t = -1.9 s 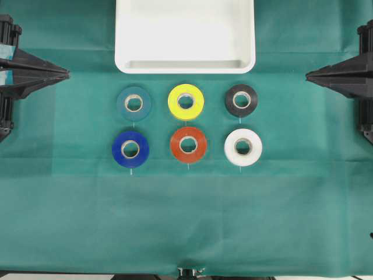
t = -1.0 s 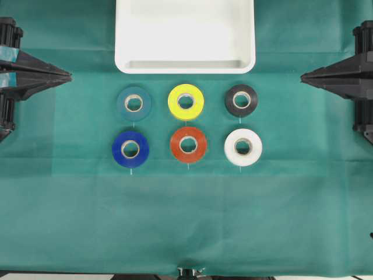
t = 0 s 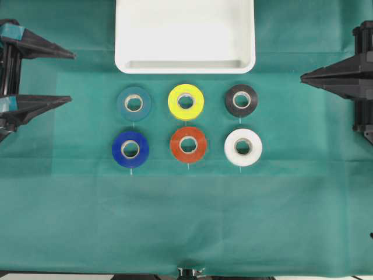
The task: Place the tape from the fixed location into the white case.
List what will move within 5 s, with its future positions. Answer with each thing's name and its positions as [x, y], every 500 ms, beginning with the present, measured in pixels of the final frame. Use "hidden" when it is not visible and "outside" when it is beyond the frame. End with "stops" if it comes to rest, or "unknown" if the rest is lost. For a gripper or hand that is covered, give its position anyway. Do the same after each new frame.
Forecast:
robot's left gripper: [62, 78] [55, 113] [55, 115] [56, 115] [115, 124] [193, 139] [255, 143] [258, 147] [255, 150] [260, 151] [261, 151]

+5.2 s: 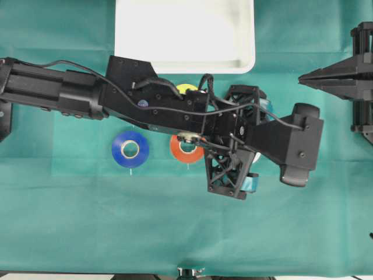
white tape roll: [243, 148] [243, 148] [243, 148] [243, 148] [243, 148] [243, 148] [243, 148] [242, 148] [243, 148] [248, 144] [252, 141]
robot's left gripper: [258, 152] [249, 158] [243, 157] [239, 156] [238, 158] [237, 157] [236, 159] [236, 159] [233, 160] [240, 157] [250, 155]

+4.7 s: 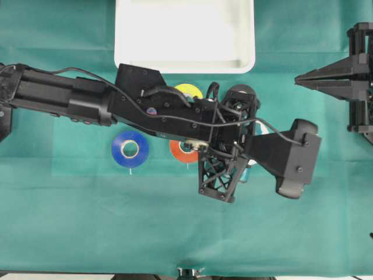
white tape roll: [249, 142] [255, 139] [255, 139] [256, 139] [256, 139] [252, 117] [234, 69] [195, 20] [190, 7] [186, 16] [182, 24]
robot's left gripper: [244, 155] [251, 155] [252, 155] [252, 155] [252, 155] [250, 135] [237, 82] [209, 34] [195, 20] [196, 22] [187, 34]

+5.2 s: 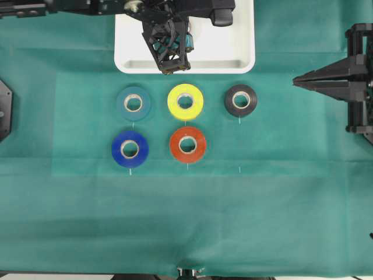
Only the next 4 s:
robot's left gripper: [184, 38] [181, 41] [180, 41] [182, 39] [182, 40] [179, 33] [174, 28] [173, 26] [172, 25]

